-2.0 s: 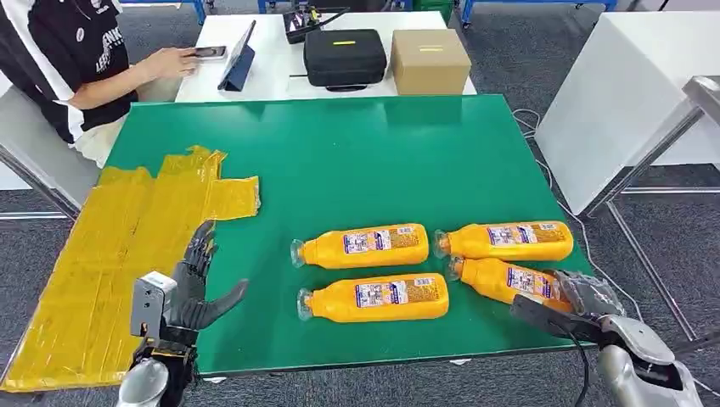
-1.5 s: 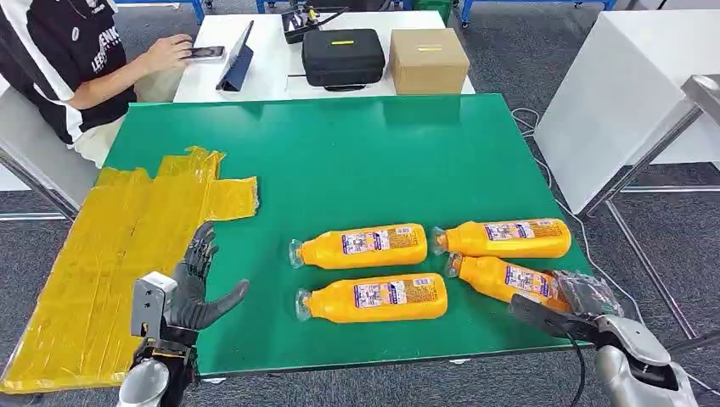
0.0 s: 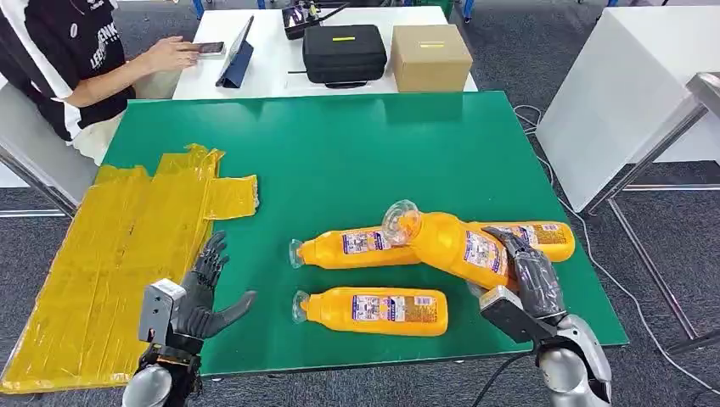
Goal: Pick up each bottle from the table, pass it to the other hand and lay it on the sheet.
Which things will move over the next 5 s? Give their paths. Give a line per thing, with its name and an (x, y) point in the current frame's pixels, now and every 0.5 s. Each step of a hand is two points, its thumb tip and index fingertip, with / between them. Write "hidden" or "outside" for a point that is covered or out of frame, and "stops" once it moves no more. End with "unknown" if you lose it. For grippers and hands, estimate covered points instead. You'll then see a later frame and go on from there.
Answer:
orange detergent bottle: (461, 250) (439, 212) (385, 181) (348, 170) (317, 179) (302, 193) (299, 196) (301, 199) (304, 202) (280, 197) (182, 189)
left robot hand: (253, 293)/(222, 233) (277, 275)/(246, 207) (315, 247)/(290, 167) (334, 225)/(301, 145) (336, 206)/(295, 126) (330, 202)/(300, 115) (327, 205)/(298, 123) (328, 208)/(307, 144) (330, 210)/(316, 165) (299, 197)/(284, 157) (216, 183)/(186, 151)
right robot hand: (471, 286)/(486, 229) (442, 254)/(469, 200) (382, 224)/(416, 173) (349, 221)/(379, 163) (318, 233)/(348, 174) (294, 239)/(330, 192) (292, 242)/(326, 196) (295, 244)/(328, 196) (298, 245)/(330, 197) (313, 239)/(347, 172) (354, 230)/(394, 156)
human hand: (189, 48)/(200, 46) (182, 48)/(190, 47) (180, 47)/(187, 47) (180, 46)/(188, 47) (180, 47)/(188, 49) (180, 47)/(189, 49) (179, 47)/(188, 49) (181, 47)/(189, 45) (182, 46)/(190, 42) (159, 20)/(165, 22) outside

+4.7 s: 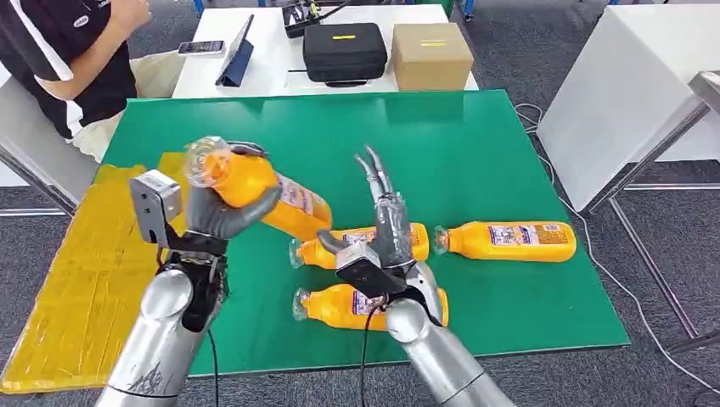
orange detergent bottle: (264, 192) (127, 187) (139, 210) (147, 239) (148, 258) (148, 267) stops
left robot hand: (278, 189)/(262, 151) (175, 180)/(135, 152) (196, 222)/(186, 187) (205, 255)/(207, 215) (210, 264)/(211, 222) (219, 262)/(217, 219) (240, 258)/(234, 213) (251, 259)/(228, 193) (222, 253)/(181, 183) (214, 252)/(169, 182) (214, 254)/(169, 182)
right robot hand: (321, 234)/(358, 156) (376, 227)/(419, 156) (450, 234)/(504, 172) (476, 236)/(534, 178) (474, 232)/(532, 174) (474, 226)/(534, 169) (475, 220)/(536, 162) (483, 219)/(532, 156) (505, 245)/(514, 179) (513, 251)/(515, 188) (518, 250)/(521, 192)
human hand: (143, 3)/(150, 9) outside outside (96, 2)/(102, 7) (112, 18)/(119, 24) (141, 43)/(147, 53) (164, 76)/(172, 83) (162, 92)/(171, 96) (164, 92)/(173, 96) (164, 88)/(174, 95) (163, 83)/(173, 94)

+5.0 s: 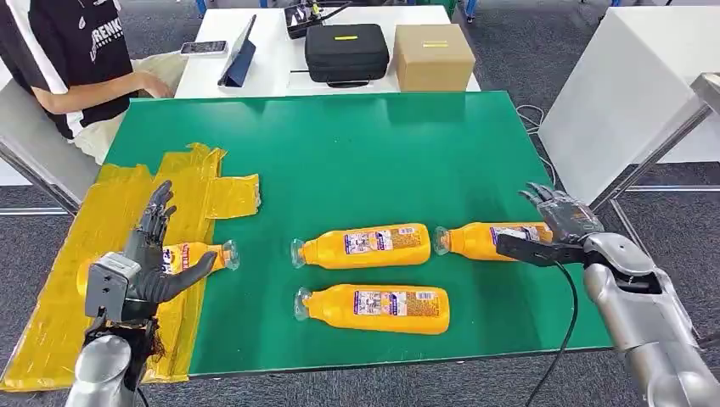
orange detergent bottle: (510, 242) (510, 242) (511, 247) (506, 243) (493, 229) (493, 169) (489, 168) (489, 168) (467, 172) (352, 197) (320, 208)
left robot hand: (214, 254)/(169, 182) (218, 247)/(173, 173) (221, 242)/(178, 169) (224, 243)/(182, 172) (226, 248)/(184, 179) (260, 256)/(227, 188) (279, 261)/(250, 190) (280, 261)/(251, 190) (281, 259)/(252, 187) (284, 247)/(256, 174) (284, 245)/(256, 172)
right robot hand: (518, 250)/(521, 192) (520, 257)/(518, 207) (524, 266)/(528, 224) (519, 263)/(528, 222) (504, 253)/(522, 217) (480, 212)/(529, 173) (475, 211)/(524, 173) (475, 211)/(524, 173) (452, 218)/(500, 179) (339, 251)/(382, 206) (309, 263)/(348, 215)
human hand: (163, 83)/(173, 94) (164, 84)/(174, 94) (164, 85)/(174, 93) (163, 86)/(173, 95) (164, 89)/(173, 97) (168, 75)/(175, 89) (169, 79)/(177, 88) (186, 54)/(196, 55) (204, 44)/(215, 44) (208, 46)/(220, 49) (211, 46)/(222, 47)

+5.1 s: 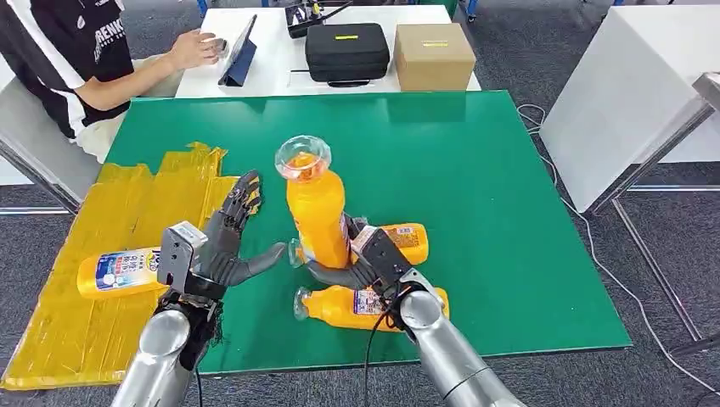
orange detergent bottle: (317, 209) (314, 208) (308, 200) (300, 198) (293, 219) (291, 232) (292, 229) (294, 219) (294, 212) (284, 216) (274, 220)
left robot hand: (283, 245)/(255, 172) (288, 249)/(257, 173) (302, 251)/(262, 174) (309, 238)/(270, 173) (286, 224)/(286, 159) (262, 217)/(295, 156) (269, 223)/(289, 164) (292, 238)/(280, 173) (312, 250)/(273, 181) (309, 256)/(271, 189) (302, 258)/(277, 194)
right robot hand: (307, 264)/(345, 216) (310, 259)/(343, 209) (311, 246)/(339, 193) (298, 247)/(331, 194) (286, 271)/(322, 218) (283, 285)/(319, 231) (287, 284)/(320, 229) (294, 277)/(323, 221) (298, 272)/(324, 216) (287, 278)/(315, 222) (276, 281)/(306, 227)
human hand: (212, 46)/(223, 46) (207, 46)/(217, 46) (206, 46)/(216, 46) (208, 46)/(219, 47) (190, 47)/(200, 46) (178, 48)/(186, 44) (180, 47)/(188, 45) (184, 48)/(193, 48) (187, 48)/(197, 49) outside outside

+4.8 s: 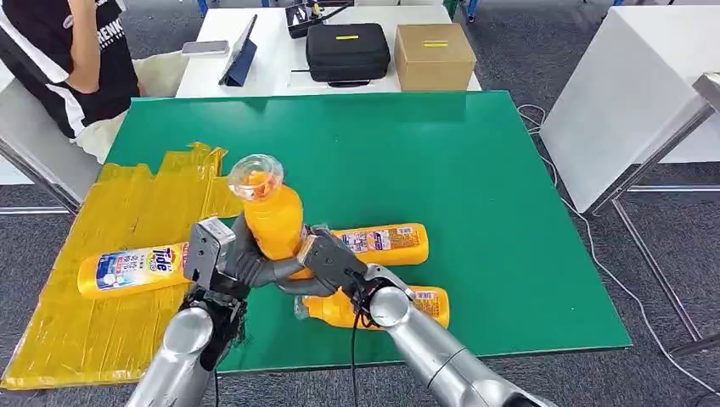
orange detergent bottle: (152, 268) (152, 268) (152, 268) (152, 268) (152, 268) (152, 268) (153, 266) (156, 257) (157, 254) stops
orange detergent bottle: (276, 220) (271, 219) (269, 218) (216, 216) (175, 210) (191, 264) (183, 273) (175, 279) (177, 277) (179, 276) (188, 292)
left robot hand: (305, 260)/(268, 195) (298, 256)/(291, 193) (296, 256)/(288, 197) (253, 230)/(238, 207) (213, 224)/(158, 186) (200, 286)/(214, 236) (197, 295)/(212, 246) (193, 299)/(201, 248) (193, 298)/(193, 240) (193, 297)/(185, 233) (199, 292)/(171, 217)
right robot hand: (278, 282)/(307, 227) (273, 280)/(304, 226) (271, 280)/(303, 227) (290, 264)/(297, 183) (319, 248)/(333, 166) (330, 247)/(344, 168) (328, 250)/(341, 170) (326, 255)/(338, 174) (326, 257)/(336, 177) (325, 260)/(334, 181) (333, 267)/(343, 190)

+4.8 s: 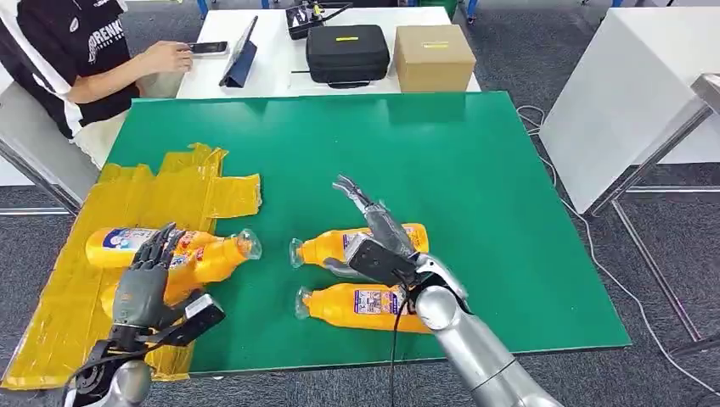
orange detergent bottle: (160, 248) (158, 257) (158, 259) (158, 257) (158, 250) (163, 195) (212, 133) (241, 106) (250, 101) stops
orange detergent bottle: (180, 275) (201, 318) (208, 347) (205, 356) (171, 299) (171, 228) (217, 157) (247, 127) (259, 124) stops
orange detergent bottle: (364, 246) (364, 246) (364, 246) (364, 246) (364, 246) (364, 246) (364, 245) (363, 244) (362, 243) (343, 202) (321, 179)
left robot hand: (193, 297)/(180, 228) (207, 286)/(158, 200) (206, 286)/(157, 196) (202, 287)/(160, 197) (202, 282)/(160, 196) (204, 280)/(161, 193) (205, 277)/(162, 189) (206, 275)/(164, 188) (207, 274)/(165, 188) (233, 282)/(196, 192) (263, 259)/(231, 172)
right robot hand: (325, 262)/(333, 183) (346, 274)/(358, 200) (380, 272)/(388, 202) (408, 266)/(409, 200) (396, 262)/(393, 198) (380, 266)/(374, 205) (378, 268)/(374, 214) (379, 266)/(378, 219) (378, 264)/(381, 220) (368, 234)/(375, 183) (342, 225)/(356, 171)
human hand: (182, 47)/(192, 49) (183, 48)/(192, 51) (152, 135)/(153, 151) (126, 226)/(122, 256) (152, 244)/(167, 285) (176, 178)/(191, 214) (218, 114)/(237, 141) (222, 72)/(241, 89) (196, 39)/(210, 45) (199, 44)/(214, 47) (200, 44)/(215, 49)

